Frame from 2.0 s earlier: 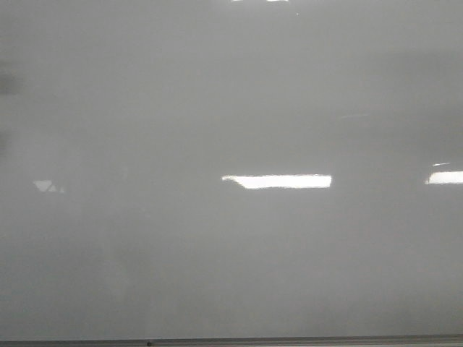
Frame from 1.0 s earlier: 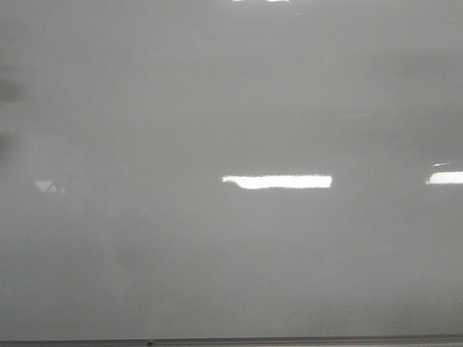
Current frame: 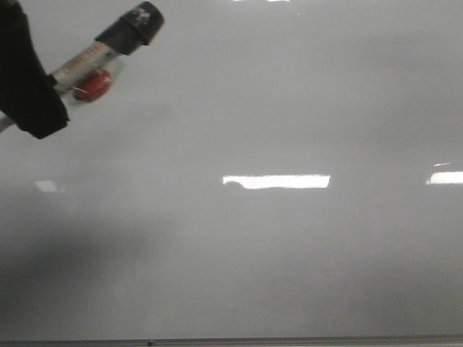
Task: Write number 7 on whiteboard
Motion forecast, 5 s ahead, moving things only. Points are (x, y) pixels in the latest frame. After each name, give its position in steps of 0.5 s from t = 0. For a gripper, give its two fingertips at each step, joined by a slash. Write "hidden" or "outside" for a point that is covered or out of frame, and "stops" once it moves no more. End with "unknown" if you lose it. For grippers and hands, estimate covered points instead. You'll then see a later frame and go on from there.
whiteboard marker with taped red piece: (82, 67) (199, 90) (206, 98) (207, 99) (230, 104) (333, 44) (349, 18) (321, 35) (350, 33) (352, 91) (321, 59)
left gripper: (52, 131)/(48, 119) (138, 178)/(144, 163) (146, 188)/(153, 172) (146, 189)/(153, 174) (128, 129)/(136, 113) outside outside outside outside outside outside
right gripper: outside (459, 71)/(421, 49) (310, 108)/(278, 76) (293, 96)/(266, 72) (309, 100)/(281, 77) (402, 41)/(383, 27) (399, 15)/(388, 4) (350, 32)/(342, 20) (379, 31)/(370, 19) (394, 86)/(379, 72) (405, 50)/(376, 34)

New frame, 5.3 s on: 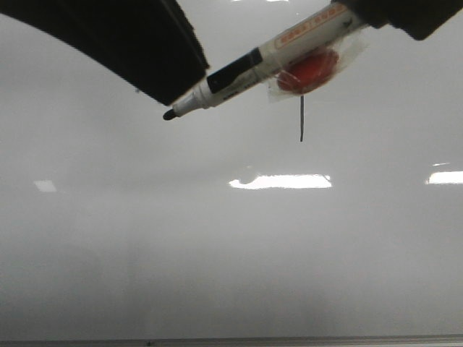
left gripper: (185, 90)/(191, 72) (233, 108)/(237, 91) (251, 99)/(254, 84) outside outside outside outside outside outside outside outside

